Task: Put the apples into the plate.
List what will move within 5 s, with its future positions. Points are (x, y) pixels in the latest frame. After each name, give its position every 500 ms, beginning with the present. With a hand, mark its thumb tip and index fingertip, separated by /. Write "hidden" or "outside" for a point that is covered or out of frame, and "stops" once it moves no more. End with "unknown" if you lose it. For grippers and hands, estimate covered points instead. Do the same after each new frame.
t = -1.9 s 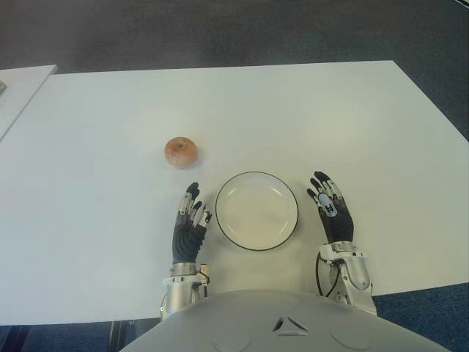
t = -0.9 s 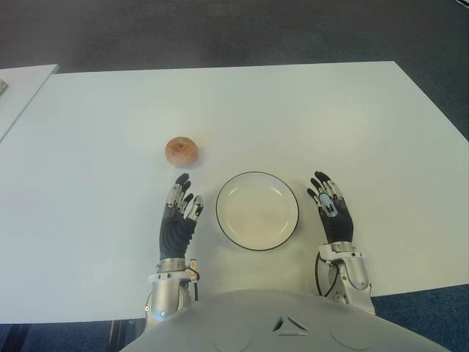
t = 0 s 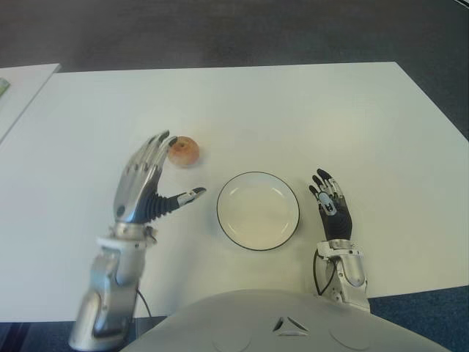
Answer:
red-yellow apple: (181, 152) (181, 152) (181, 152) (181, 152) (182, 151) (182, 151) (183, 151) (181, 149) (179, 148) (178, 145) (179, 142)
left robot hand: (205, 190)/(177, 137) (205, 178)/(192, 132) (203, 170)/(200, 129) (200, 168)/(200, 130) (199, 166)/(199, 130) (198, 165)/(198, 130) (196, 166)/(196, 131) (192, 167)/(194, 132) (190, 165)/(191, 131) (192, 161)/(187, 129) (194, 158)/(186, 126)
right robot hand: (310, 186)/(318, 169) (308, 184)/(316, 166) (308, 182)/(316, 164) (309, 181)/(317, 164) (309, 179)/(317, 162) (309, 177)/(317, 161) (309, 176)/(317, 160) (310, 175)/(318, 159) (312, 174)/(320, 158) (316, 174)/(322, 158) (320, 174)/(327, 157)

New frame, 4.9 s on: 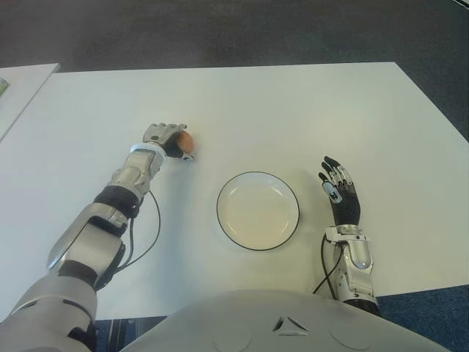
red-yellow apple: (179, 142) (179, 140) (181, 141) (184, 135) (186, 96) (204, 78) (239, 94) (280, 152) (285, 189) (280, 209) (276, 221)
left robot hand: (193, 158)/(186, 126) (196, 155)/(184, 123) (197, 154)/(186, 124) (200, 148)/(188, 118) (206, 117)/(191, 75) (225, 107)/(212, 52) (258, 127)/(251, 66) (291, 187)/(300, 126) (290, 222)/(304, 166) (281, 240)/(299, 190) (275, 252)/(296, 204)

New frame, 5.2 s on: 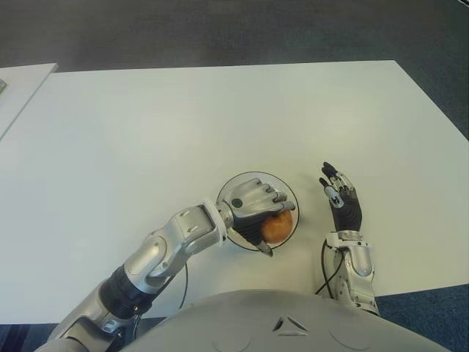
red-yellow apple: (274, 224) (266, 229) (262, 223) (258, 219) (254, 218) (253, 217) (251, 216) (248, 211) (249, 215) (251, 220) (251, 219)
left robot hand: (272, 255)/(295, 208) (264, 259)/(286, 213) (260, 252)/(282, 208) (261, 247)/(277, 203) (265, 245)/(272, 200) (267, 243)/(275, 196) (268, 241)/(278, 193) (266, 197)/(258, 160) (250, 164)/(234, 139) (225, 164)/(208, 145) (213, 177)/(196, 159)

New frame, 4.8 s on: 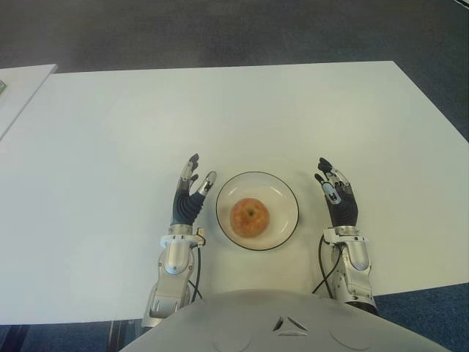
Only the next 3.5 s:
left robot hand: (215, 172)/(197, 154) (211, 183)/(194, 166) (208, 193)/(193, 177) (207, 194)/(192, 179) (205, 196)/(191, 180) (208, 200)/(195, 182) (212, 205)/(200, 185) (215, 208)/(203, 187)
right robot hand: (315, 175)/(320, 158) (314, 177)/(319, 160) (313, 180)/(318, 163) (311, 188)/(317, 164) (308, 196)/(315, 165) (306, 198)/(313, 168) (303, 195)/(310, 170) (299, 189)/(307, 170)

